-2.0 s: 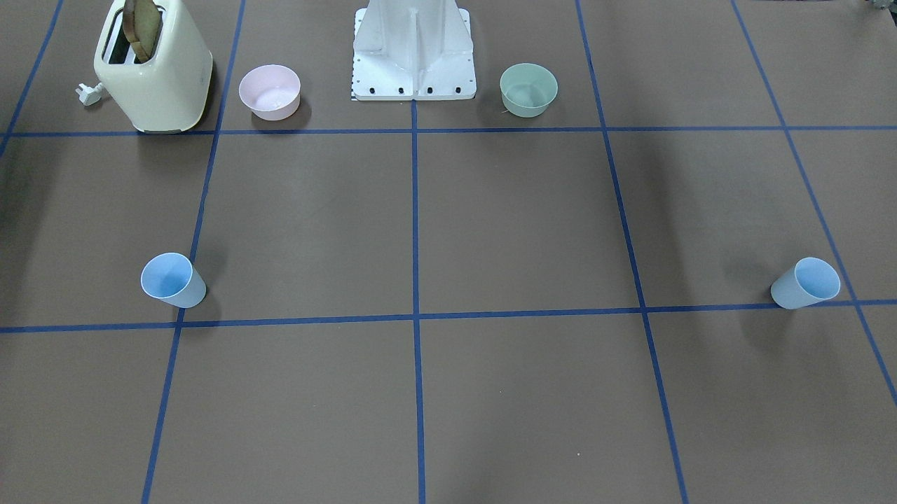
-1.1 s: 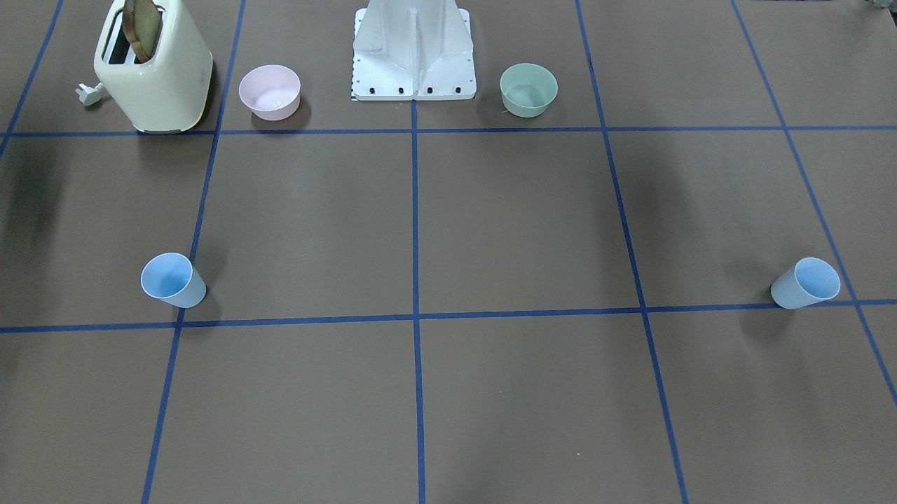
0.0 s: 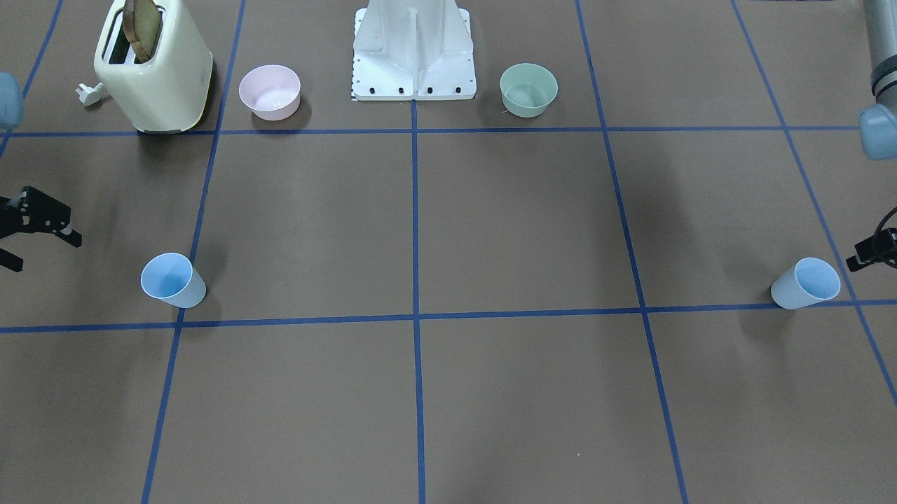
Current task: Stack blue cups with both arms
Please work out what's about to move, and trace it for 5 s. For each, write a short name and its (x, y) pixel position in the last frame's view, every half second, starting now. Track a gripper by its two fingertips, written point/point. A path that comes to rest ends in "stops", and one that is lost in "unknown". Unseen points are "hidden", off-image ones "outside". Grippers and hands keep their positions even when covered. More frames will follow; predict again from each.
light blue cup: (172, 280) (172, 280) (172, 280) (172, 280) (172, 280) (172, 280) (172, 280) (172, 280) (173, 280) (176, 279) (191, 274)
light blue cup: (805, 283) (805, 283) (805, 283) (805, 283) (799, 281) (771, 271) (724, 259) (636, 241) (562, 227) (509, 218) (479, 219)
robot's left gripper: (895, 267)/(851, 267) (875, 280)/(833, 279) (858, 281)/(824, 281) (844, 282)/(818, 281) (826, 280)/(824, 280) (796, 265)/(795, 265) (758, 258)/(757, 258) (668, 239)/(667, 239) (572, 219)/(570, 219) (522, 210)/(521, 210) (501, 207)/(500, 207)
robot's right gripper: (81, 242)/(26, 265) (125, 243)/(72, 264) (143, 245)/(89, 266) (159, 243)/(108, 264) (169, 242)/(123, 262) (166, 252)/(122, 270) (169, 273)/(127, 291) (166, 278)/(129, 294) (171, 280)/(150, 289) (159, 286)/(155, 288) (152, 292)/(150, 293)

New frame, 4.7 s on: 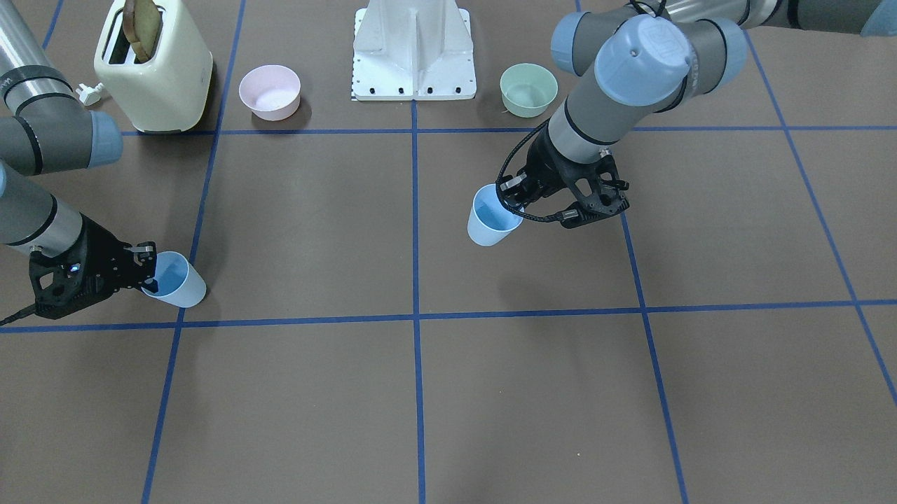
light blue cup: (174, 279) (207, 270) (240, 262) (273, 253) (325, 233) (373, 215) (394, 213) (411, 213) (411, 221) (412, 229) (412, 231)
light blue cup: (493, 216) (467, 222) (440, 229) (413, 235) stops
robot's left gripper: (514, 208)/(513, 208) (483, 203)/(482, 204) (442, 213)/(441, 214) (434, 224)/(432, 225) (431, 226)/(425, 227) (466, 216)/(422, 223) (522, 220)/(471, 222) (533, 224)/(481, 226) (534, 224)/(483, 227) (539, 226)/(487, 229) (615, 241)/(561, 240)
robot's right gripper: (155, 288)/(153, 288) (154, 296)/(151, 297) (178, 287)/(176, 288) (247, 260)/(245, 261) (304, 238)/(302, 239) (351, 219)/(349, 219) (383, 211)/(381, 211) (389, 215)/(387, 215) (390, 214)/(388, 214) (393, 221)/(363, 228) (293, 269)/(229, 286)

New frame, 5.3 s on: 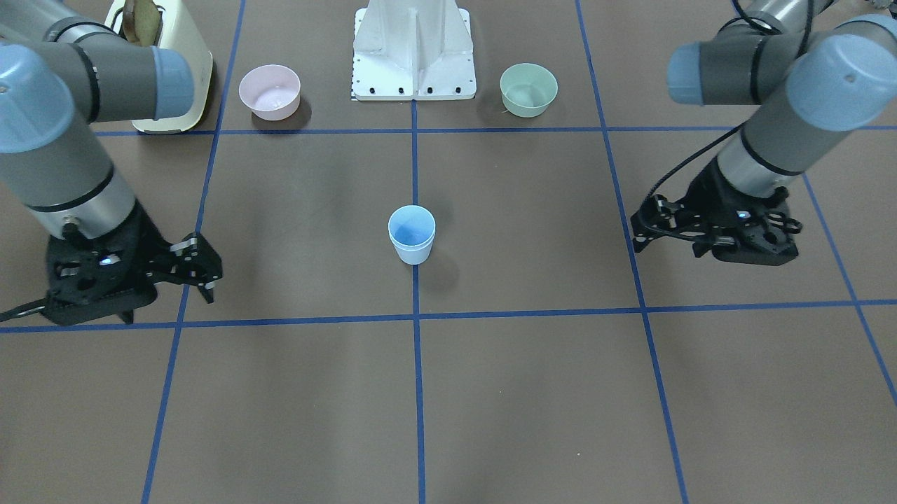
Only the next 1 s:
robot's left gripper: (690, 253)/(635, 247) (839, 257)/(780, 246) outside/(887, 245)
robot's right gripper: (211, 296)/(138, 315) (28, 293)/outside outside

